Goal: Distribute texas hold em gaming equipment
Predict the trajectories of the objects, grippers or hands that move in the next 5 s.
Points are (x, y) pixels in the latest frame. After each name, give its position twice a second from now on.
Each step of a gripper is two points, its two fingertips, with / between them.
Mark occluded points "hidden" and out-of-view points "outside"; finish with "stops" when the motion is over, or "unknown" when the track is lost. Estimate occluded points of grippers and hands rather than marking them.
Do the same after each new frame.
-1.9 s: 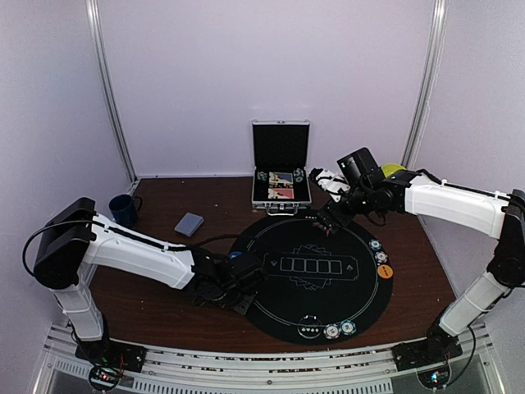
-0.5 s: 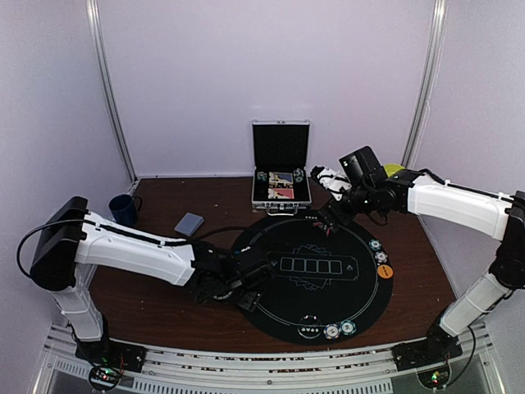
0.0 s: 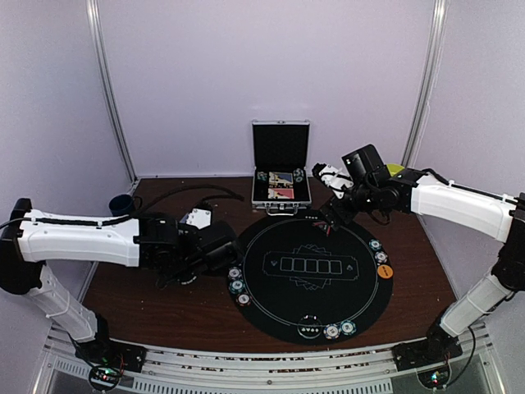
left gripper: (231, 269)/(241, 256) (168, 258)/(181, 251) (167, 263)/(180, 257) (167, 268)/(180, 262) (168, 270)/(179, 264) (168, 270)/(177, 263) (168, 270)/(176, 263) (192, 267)/(200, 259) (227, 263)/(234, 255) (268, 264)/(274, 254) (312, 274)/(320, 262)
right gripper: (321, 217)/(334, 230) (321, 217)/(334, 230) (321, 217)/(334, 230) (321, 217)/(334, 230) (321, 218)/(334, 230) (320, 218)/(333, 231) (319, 218)/(332, 231) (322, 214)/(335, 227) (327, 207)/(341, 221) (337, 196)/(349, 212) (352, 180)/(360, 199)

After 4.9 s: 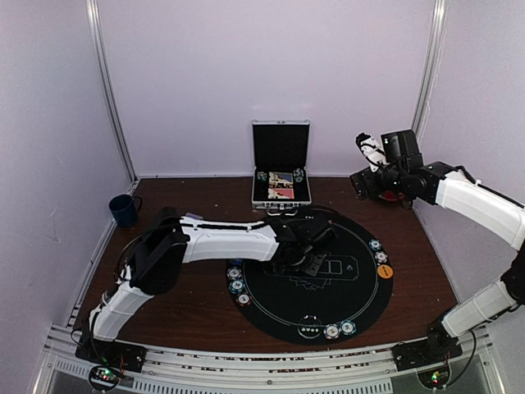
red and black poker chip: hidden hidden (311, 265) (311, 265) hidden hidden hidden hidden hidden (316, 257) (349, 228)
left gripper: (312, 273)/(318, 262) (313, 277)/(324, 262) (293, 259)/(304, 244) (236, 241)/(246, 227) (218, 244)/(230, 230) (200, 247)/(214, 234) (180, 247)/(195, 232) (151, 236)/(163, 211) (149, 245)/(161, 216) (148, 254)/(158, 222) (150, 258)/(162, 225)
right gripper: (352, 180)/(360, 199) (351, 181)/(359, 201) (341, 193)/(354, 210) (321, 227)/(335, 239) (315, 242)/(330, 250) (309, 256)/(325, 262) (304, 267)/(321, 271) (305, 265)/(320, 269) (307, 261)/(318, 265) (310, 254)/(321, 259) (344, 224)/(353, 231)

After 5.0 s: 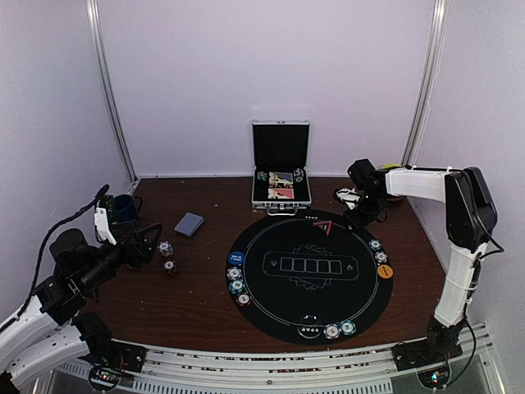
red and black poker chip: (349, 228) hidden hidden hidden hidden (367, 235) stops
left gripper: (150, 258)/(162, 225) (152, 259)/(164, 227) (154, 260)/(166, 229) (155, 261)/(168, 229) (157, 261)/(168, 230) (159, 259)/(167, 233) (168, 267)/(175, 244) (176, 275)/(182, 254) (180, 278)/(184, 259) (180, 279)/(184, 260) (179, 282)/(182, 264)
right gripper: (345, 224)/(354, 231) (354, 224)/(363, 231) (360, 227)/(369, 234) (361, 230)/(371, 237) (359, 226)/(370, 234) (356, 214)/(366, 224) (343, 216)/(355, 228) (335, 219)/(349, 231) stops

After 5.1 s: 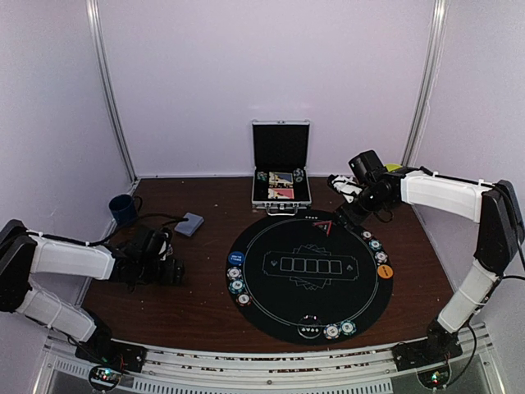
left gripper: (179, 283)/(182, 264) (176, 279)/(179, 262) (173, 278)/(177, 261) (175, 276)/(179, 263) (199, 272)/(205, 259) (223, 268)/(231, 255) (258, 275)/(267, 263) (312, 303)/(320, 292) (358, 328)/(366, 316) stops
right gripper: (335, 219)/(348, 231) (335, 219)/(348, 231) (335, 219)/(348, 231) (335, 219)/(348, 231) (338, 215)/(351, 228) (341, 212)/(354, 225) (346, 208)/(358, 221) (353, 201)/(364, 215) (360, 195)/(370, 210) stops

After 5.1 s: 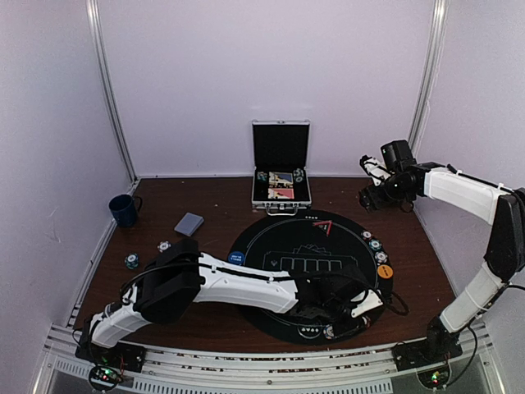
left gripper: (359, 330)/(367, 319) (362, 337)/(370, 318) (347, 276)/(359, 257) (224, 197)/(233, 171) (187, 215)/(197, 196) (182, 222)/(198, 219) stops
right gripper: (359, 196)/(369, 211) (358, 196)/(368, 211) (358, 197)/(368, 212) (355, 198)/(365, 213) (353, 198)/(363, 213) (350, 199)/(361, 214) stops

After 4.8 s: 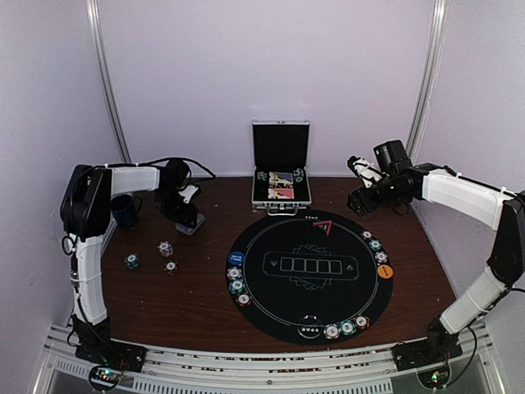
blue-backed card deck: (190, 223) (190, 224) (191, 224) (193, 223) (204, 217) (231, 216) (253, 224) (260, 227) (262, 229) (264, 234) (269, 232)
left gripper: (182, 224)/(197, 222) (183, 226)/(198, 224) (184, 227)/(199, 224) (186, 226)/(200, 223) (197, 222)/(210, 217) (221, 224)/(234, 217) (243, 234)/(256, 225) (250, 237)/(262, 227) (251, 239)/(264, 230) (254, 245)/(267, 235) (259, 249)/(270, 239)
right gripper: (348, 199)/(359, 215) (348, 199)/(359, 215) (348, 199)/(359, 215) (337, 195)/(350, 208) (313, 192)/(326, 203) (286, 188)/(296, 198) (270, 195)/(275, 205) (262, 206)/(267, 215) (261, 214)/(266, 224) (262, 217)/(267, 227) (270, 215)/(273, 222)

